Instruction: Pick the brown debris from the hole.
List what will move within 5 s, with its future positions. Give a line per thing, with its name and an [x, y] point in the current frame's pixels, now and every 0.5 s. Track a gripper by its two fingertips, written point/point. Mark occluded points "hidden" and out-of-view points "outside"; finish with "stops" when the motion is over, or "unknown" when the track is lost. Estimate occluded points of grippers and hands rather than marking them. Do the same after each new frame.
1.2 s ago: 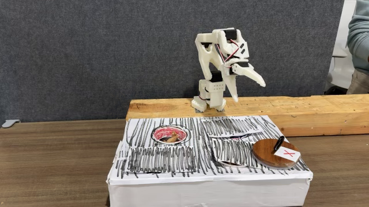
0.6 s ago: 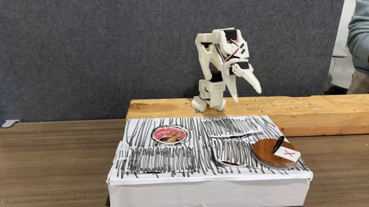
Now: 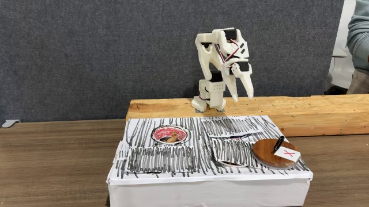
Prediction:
white robot gripper: [251, 99]/[237, 102] [230, 101]/[222, 102] [209, 102]/[208, 102] [182, 108]/[188, 107] [155, 119]/[166, 118] [163, 127]/[175, 123] [175, 133]/[183, 127] [169, 139]/[181, 132] [160, 145]/[177, 137] [160, 139]/[178, 133] [160, 135]/[179, 130]

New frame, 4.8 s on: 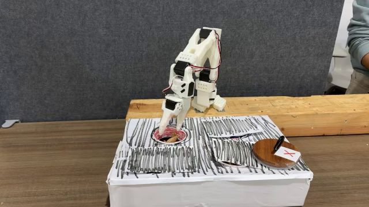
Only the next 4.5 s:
brown debris: [172, 139] [172, 139] [172, 139] [172, 139] [173, 139] [173, 138] [172, 138] [179, 103] [223, 108] [226, 126]
white robot gripper: [160, 135]/[178, 130] [161, 136]/[179, 131] [163, 143]/[179, 138] [161, 142]/[179, 139] [162, 144]/[178, 142] [167, 145]/[176, 143] [169, 142]/[174, 139] [184, 108]/[187, 105] [232, 112]/[228, 108] [241, 106]/[231, 107]

